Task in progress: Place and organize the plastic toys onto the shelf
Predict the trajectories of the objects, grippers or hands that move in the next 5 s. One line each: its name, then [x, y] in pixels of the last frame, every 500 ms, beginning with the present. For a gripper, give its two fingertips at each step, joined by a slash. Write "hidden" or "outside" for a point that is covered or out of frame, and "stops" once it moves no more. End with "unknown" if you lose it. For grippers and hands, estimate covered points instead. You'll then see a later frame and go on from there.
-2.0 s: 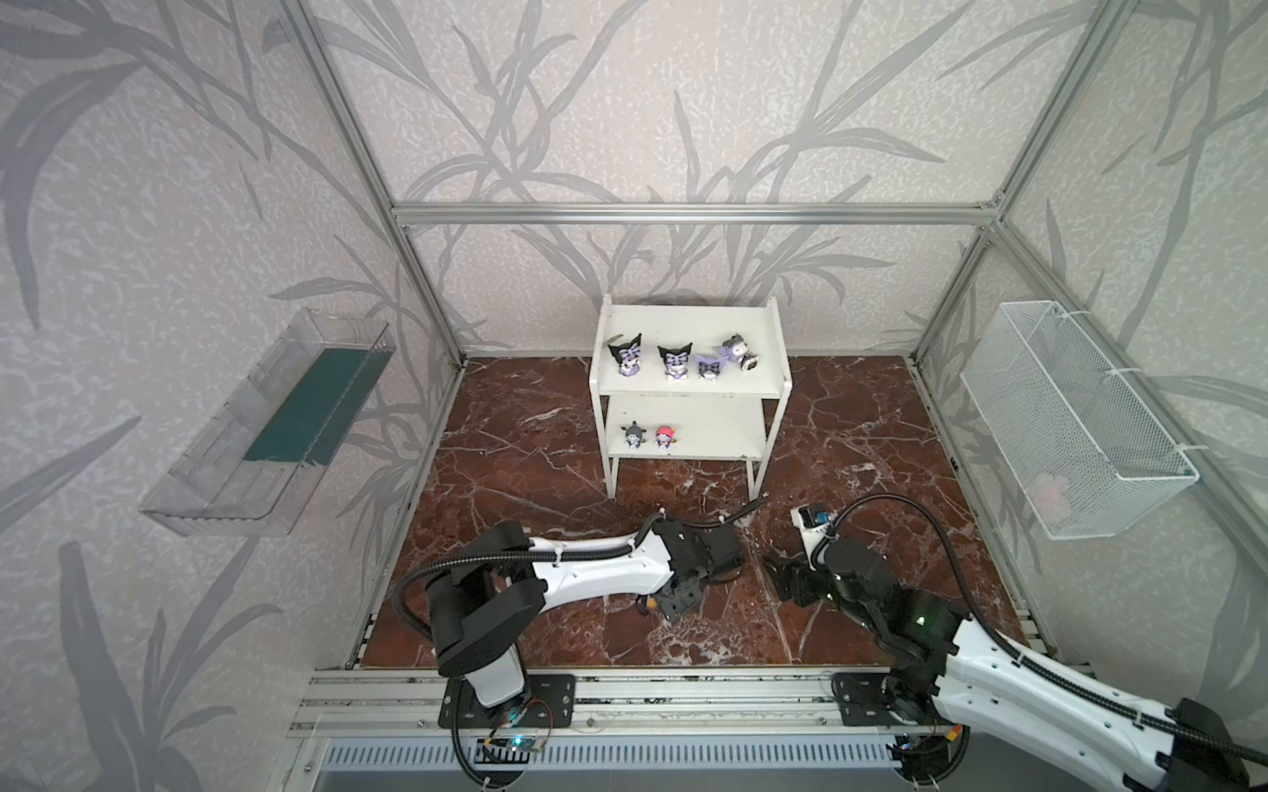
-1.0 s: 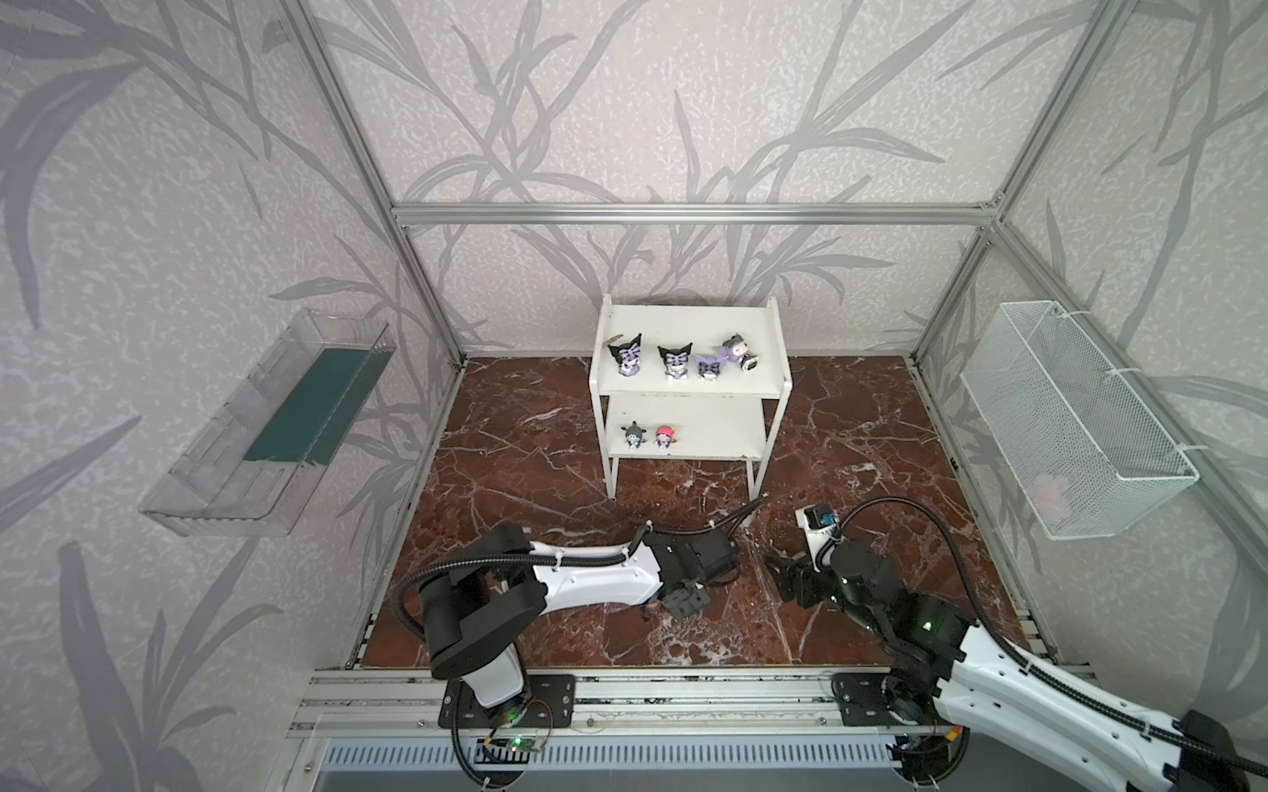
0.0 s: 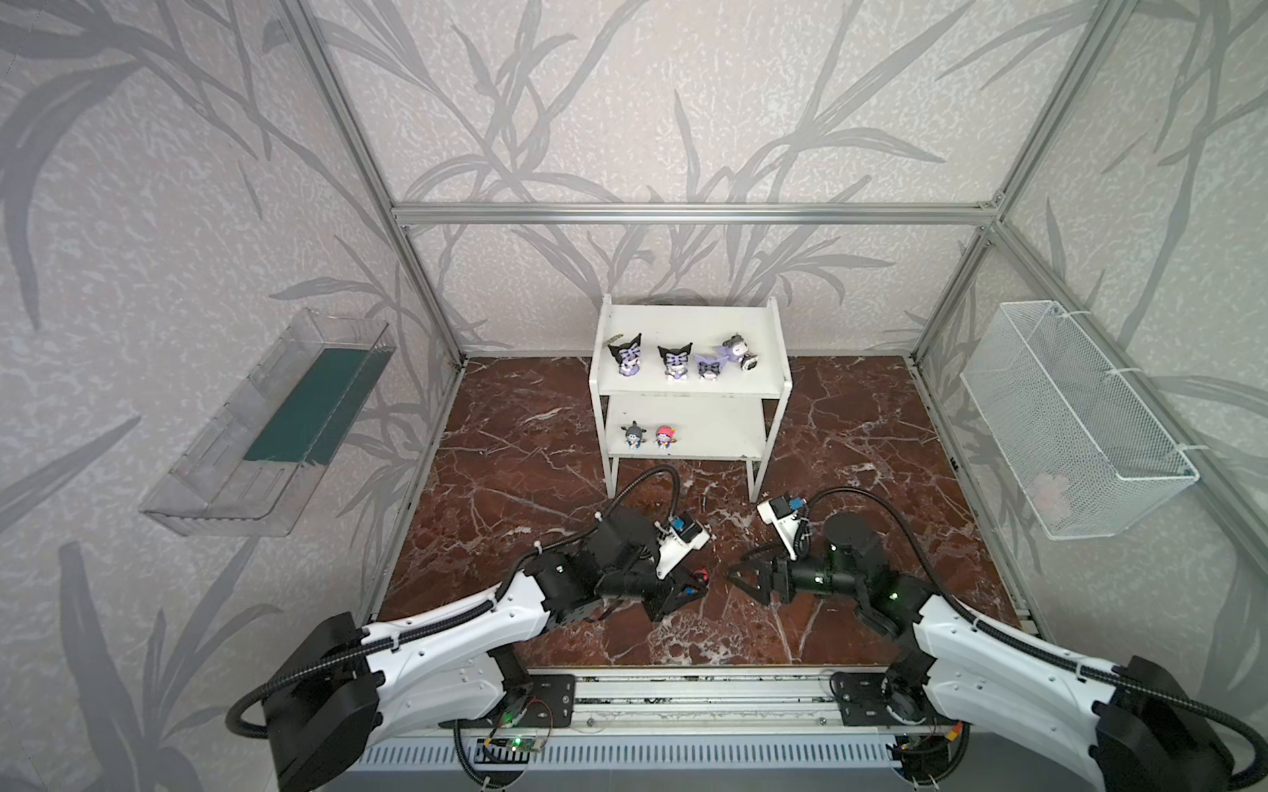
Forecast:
small red and black figurine: [695, 582] [699, 579] [702, 576] [704, 572] [705, 568] [705, 544] [695, 535] [699, 548] [698, 552] [700, 554] [701, 563]
robot's left gripper: [702, 580]/[708, 591] [710, 576]/[715, 588] [708, 574]/[714, 586] [707, 572]/[712, 583] [703, 563]/[714, 586] [666, 534]/[691, 571] [664, 535]/[689, 572] [691, 536]/[708, 572] [704, 547]/[711, 563] [700, 552]/[706, 564] [704, 564]/[707, 576]
robot's right gripper: [723, 573]/[738, 559] [708, 576]/[715, 561] [702, 575]/[705, 566] [700, 566]/[703, 560] [704, 561]/[707, 554] [707, 536]/[714, 528] [694, 525]/[703, 516] [695, 536]/[704, 530] [693, 542]/[702, 537] [693, 542]/[709, 525] [710, 572]/[710, 534]

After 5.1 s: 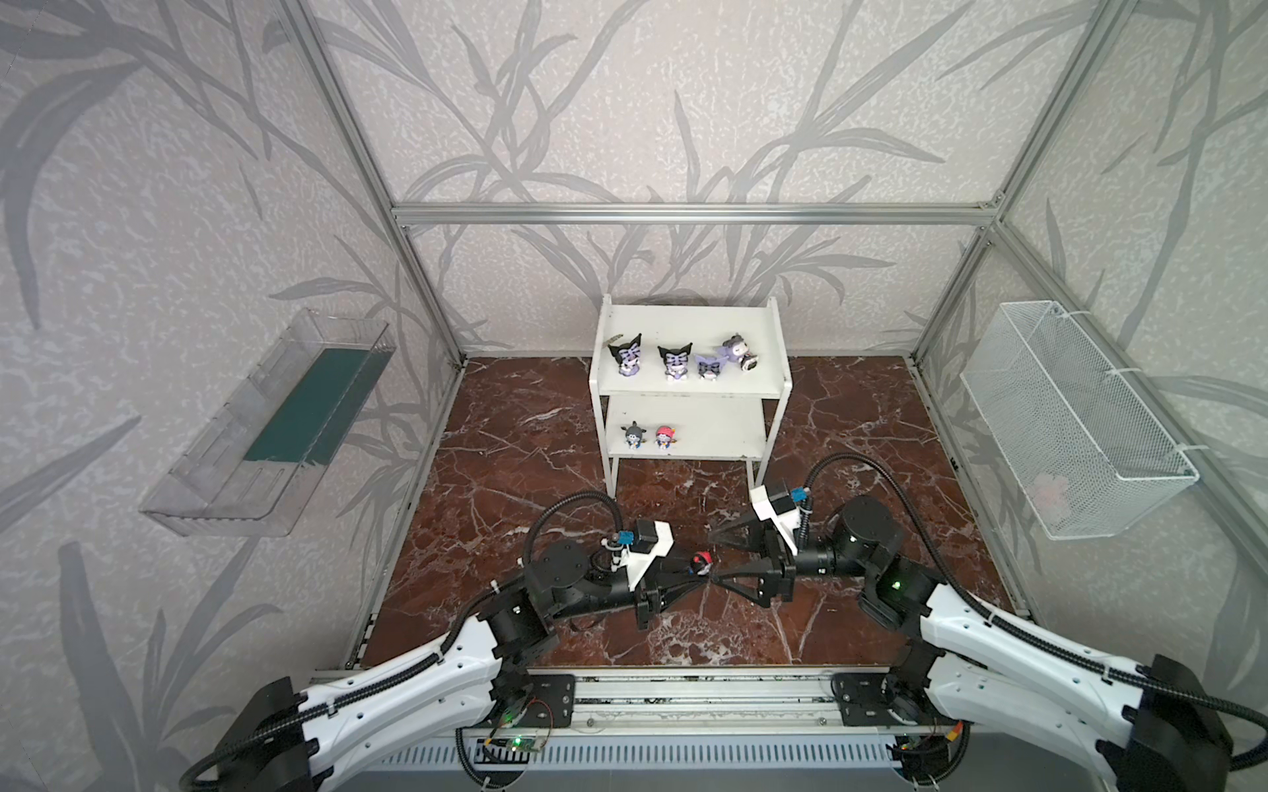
small red and black figurine: [701, 564] [703, 564] [702, 558] [701, 500] [696, 455] [694, 442] stops
robot's left gripper: [705, 567]/[708, 579] [709, 571]/[711, 584] [702, 556]/[711, 596] [648, 525]/[681, 576] [618, 533]/[653, 582] [616, 533]/[651, 584] [616, 534]/[650, 584] [615, 534]/[650, 584] [622, 541]/[660, 582] [628, 578]/[666, 606] [635, 590]/[670, 604]
robot's right gripper: [712, 577]/[708, 539] [700, 576]/[696, 560] [698, 563]/[697, 548] [692, 497]/[699, 485] [688, 453]/[698, 443] [686, 436]/[696, 428] [685, 437]/[697, 428] [682, 440]/[702, 424] [707, 470]/[734, 441] [717, 568]/[735, 532] [708, 594]/[724, 567]

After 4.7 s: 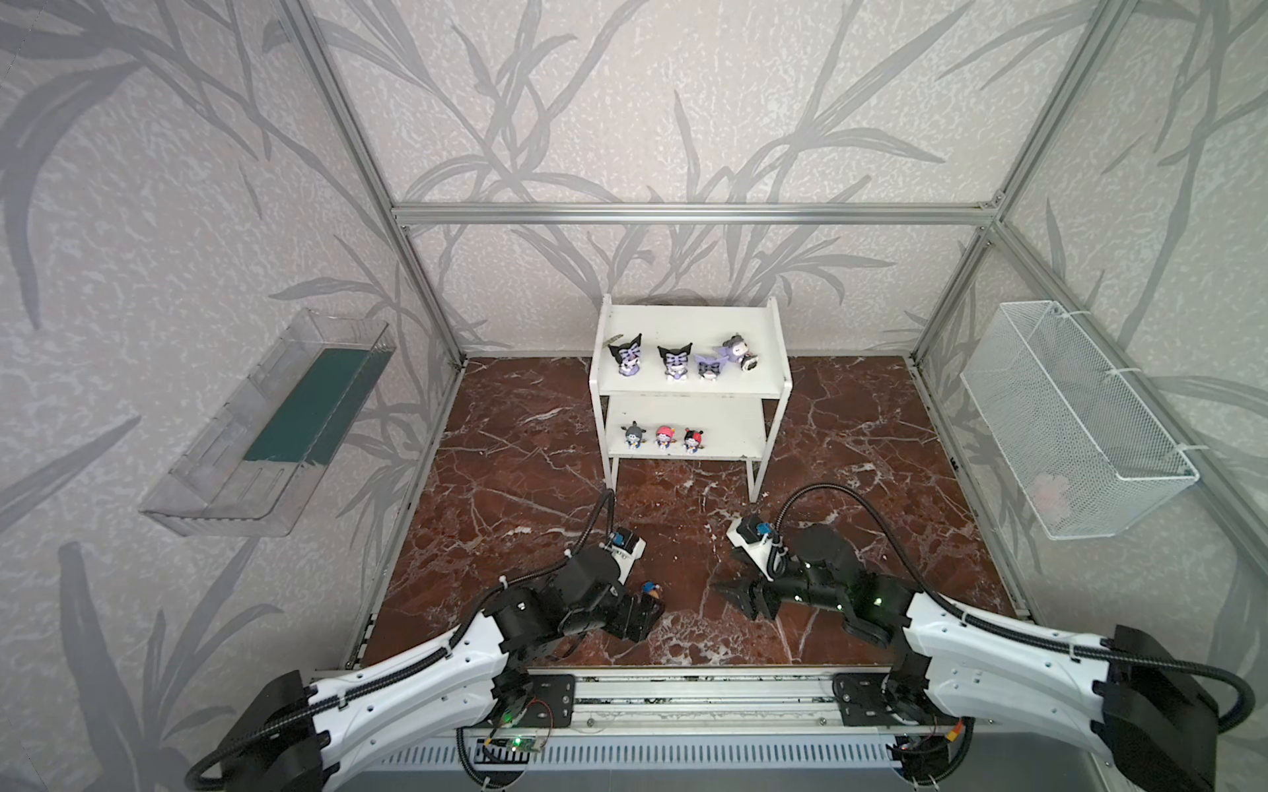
small orange-haired figurine: [650, 592] hidden hidden hidden hidden hidden [731, 622] [731, 617] hidden [682, 610] [679, 613]
robot's left gripper: [630, 587]/[666, 608] [646, 582]/[681, 592] [644, 586]/[671, 595] [646, 593]/[667, 601] [656, 594]/[670, 600] [711, 608]/[721, 614] [719, 609]/[729, 614] [688, 577]/[711, 591] [646, 556]/[681, 578] [618, 552]/[659, 575] [610, 553]/[652, 576]
robot's right gripper: [711, 588]/[728, 557] [709, 590]/[726, 563] [721, 586]/[739, 560] [721, 587]/[739, 561] [721, 586]/[739, 561] [736, 570]/[757, 550] [753, 568]/[776, 551] [755, 612]/[769, 601] [714, 639]/[721, 631] [686, 596]/[693, 588] [686, 604]/[692, 597]

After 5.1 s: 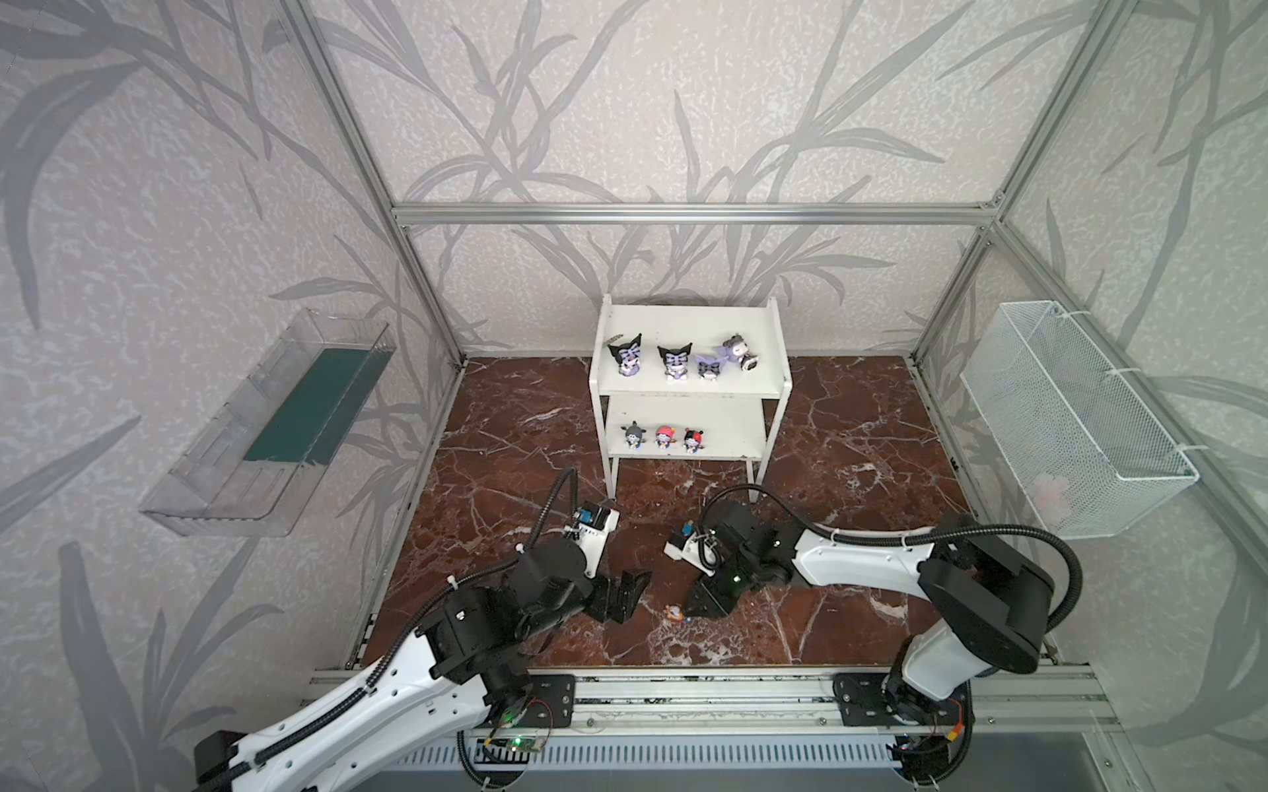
small orange-haired figurine: [678, 614] [670, 622] hidden hidden hidden [680, 590] [695, 543] [712, 489] [727, 442] stops
robot's right gripper: [682, 615]/[688, 607] [675, 632]/[685, 615] [668, 643]/[680, 620] [660, 645]/[670, 623] [661, 642]/[667, 626] [672, 613]/[678, 600] [698, 512]/[707, 501] [715, 459]/[727, 451] [720, 441]/[733, 435] stops

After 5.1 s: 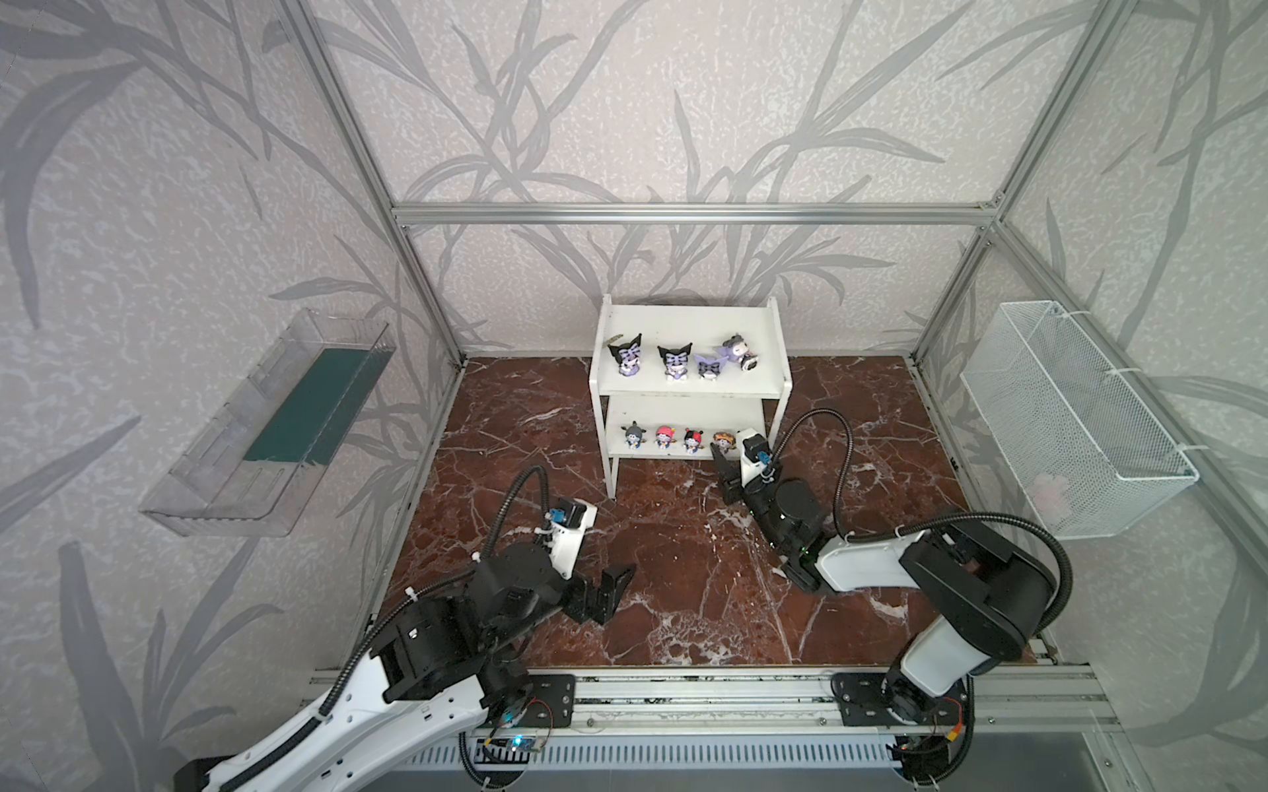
purple-hooded figurine: [737, 352] [737, 352] [737, 352] [737, 352] [737, 352] [737, 352] [739, 350] [754, 354] [760, 411] [735, 480] [726, 484]
robot's left gripper: [592, 540]/[636, 569] [592, 540]/[636, 569] [593, 540]/[637, 570] [587, 538]/[631, 569] [585, 538]/[628, 569] [582, 537]/[626, 569] [582, 537]/[626, 570] [583, 533]/[628, 566] [636, 485]/[681, 520] [687, 476]/[717, 499] [716, 484]/[721, 488]
robot's right gripper: [714, 443]/[738, 433] [732, 438]/[759, 424] [758, 419]/[787, 396] [742, 384]/[761, 367] [733, 369]/[753, 352] [728, 364]/[747, 348] [735, 358]/[748, 348] [752, 351]/[766, 341] [766, 430]/[779, 415] [727, 507]/[737, 488] [725, 502]/[736, 484]

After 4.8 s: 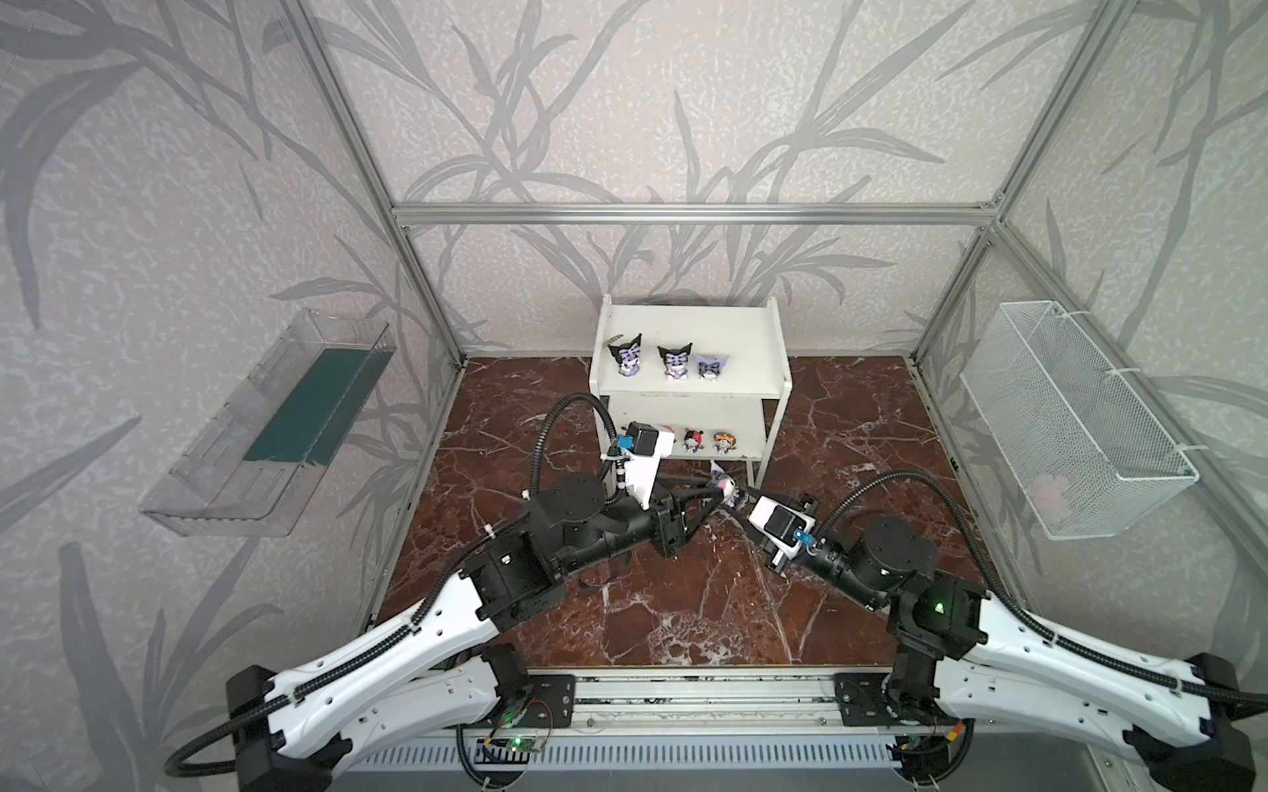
purple-hooded figurine: [725, 485] [727, 483] [696, 541] [655, 620] [647, 630] [652, 620] [665, 596] [678, 592] [688, 618] [690, 630] [691, 638]
robot's left gripper: [709, 482]/[722, 492] [715, 483]/[720, 488] [709, 504]/[709, 504] [661, 527]/[675, 539] [608, 567]/[645, 573] [566, 550]/[615, 551] [551, 539]/[602, 542] [613, 528]/[654, 562] [644, 564]/[654, 633] [656, 606]/[654, 623] [669, 608]/[665, 629]
robot's right gripper: [723, 505]/[733, 487] [724, 501]/[735, 484] [705, 516]/[730, 476] [721, 550]/[744, 514] [688, 638]/[698, 601] [648, 666]/[652, 621] [648, 645]/[650, 629] [683, 613]/[682, 604] [699, 634]/[693, 626] [703, 650]/[693, 641] [706, 655]/[695, 647]

